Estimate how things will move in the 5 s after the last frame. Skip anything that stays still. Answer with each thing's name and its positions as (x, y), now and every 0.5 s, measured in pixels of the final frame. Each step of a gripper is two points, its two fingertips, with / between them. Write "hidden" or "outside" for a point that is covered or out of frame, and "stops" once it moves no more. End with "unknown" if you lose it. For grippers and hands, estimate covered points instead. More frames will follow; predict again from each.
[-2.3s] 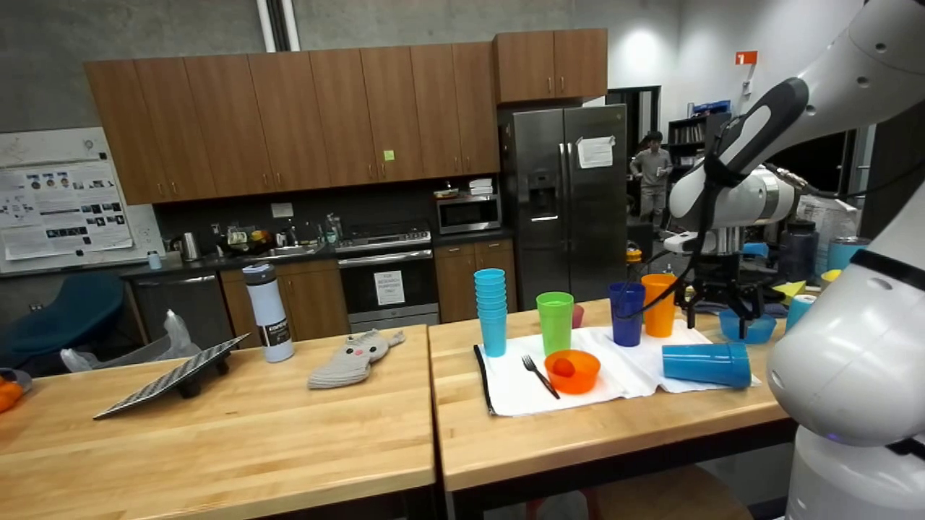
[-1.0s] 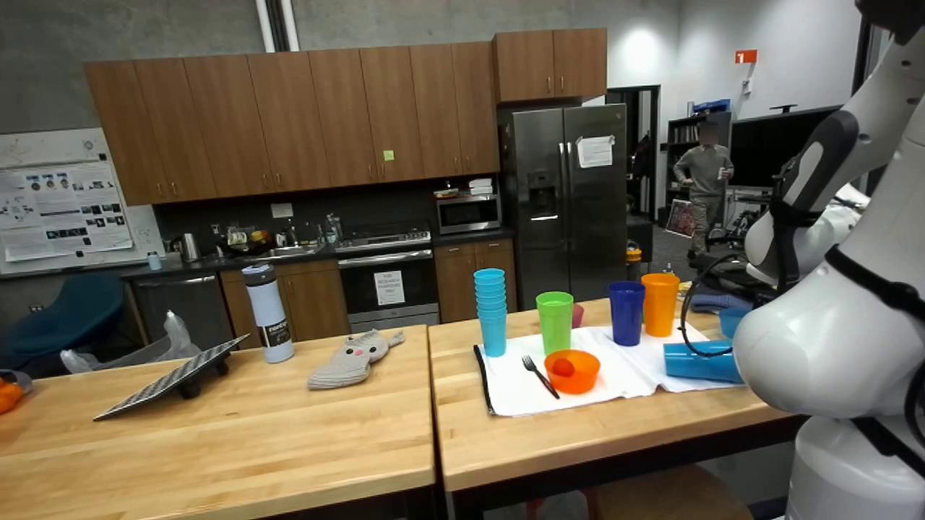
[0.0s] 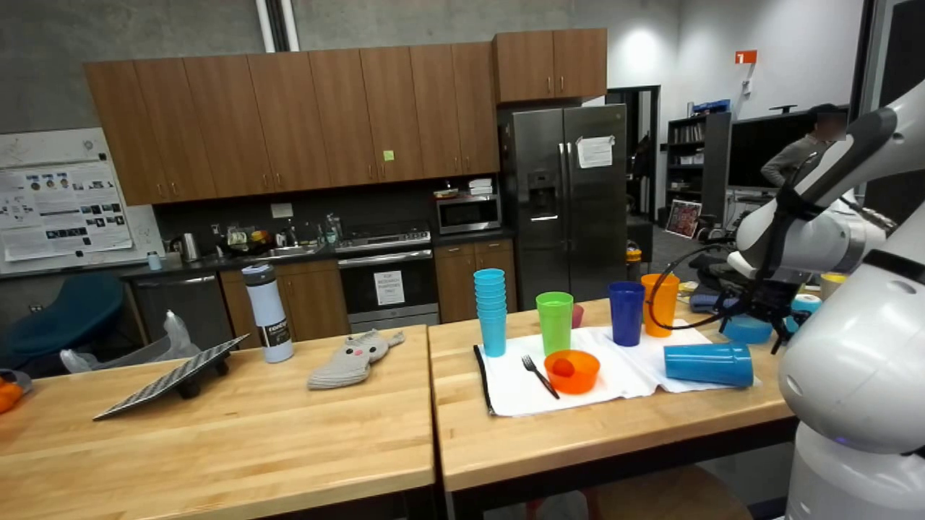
light blue plastic tumbler: (710, 364) (708, 364) (692, 363) (685, 362) stops
gripper: (724, 334)/(772, 353) (701, 331)/(745, 353) (696, 341)/(720, 354) (697, 343)/(709, 350) (696, 339)/(707, 346) (691, 309)/(702, 315) (685, 290)/(699, 295) (684, 294)/(713, 304) (707, 314)/(755, 329) (719, 332)/(768, 342) (699, 329)/(743, 341)

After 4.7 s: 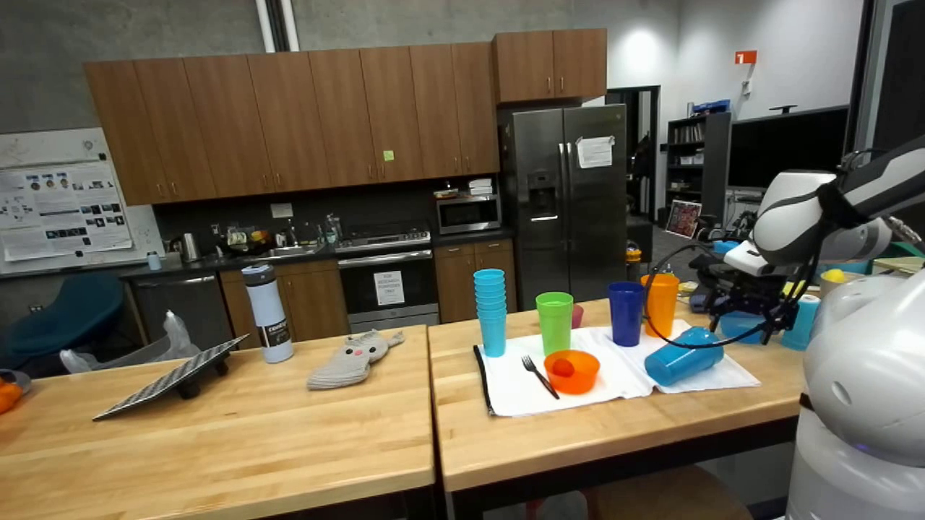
gripper: (713, 333)/(760, 344) (700, 329)/(744, 342) (705, 334)/(750, 346) (712, 342)/(756, 350) (714, 343)/(757, 353) (653, 313)/(692, 328) (634, 305)/(672, 320) (636, 306)/(674, 321) (643, 314)/(680, 330) (649, 310)/(686, 325) (612, 291)/(648, 303)

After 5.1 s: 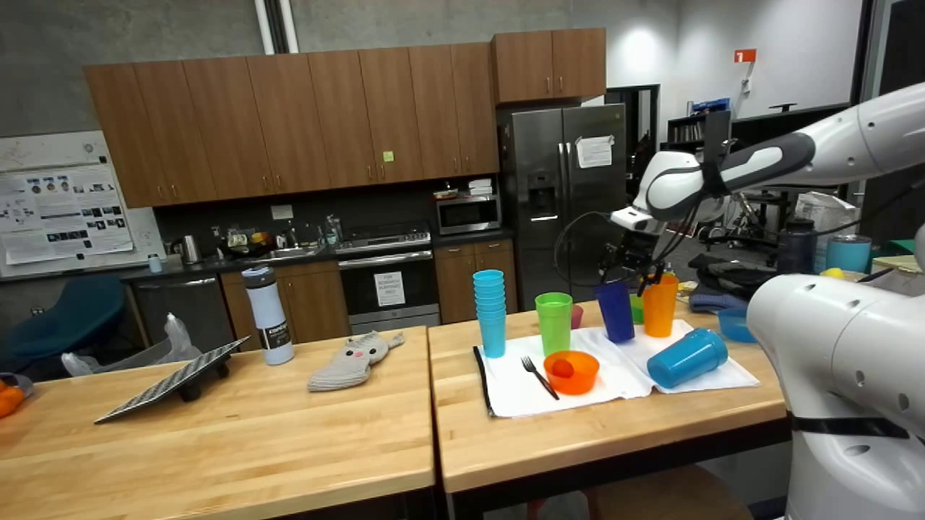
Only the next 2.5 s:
dark blue plastic cup: (616, 311) (596, 309) stops
gripper: (602, 286)/(637, 297) (567, 269)/(599, 277) (543, 261)/(560, 264) (531, 258)/(551, 261) stops

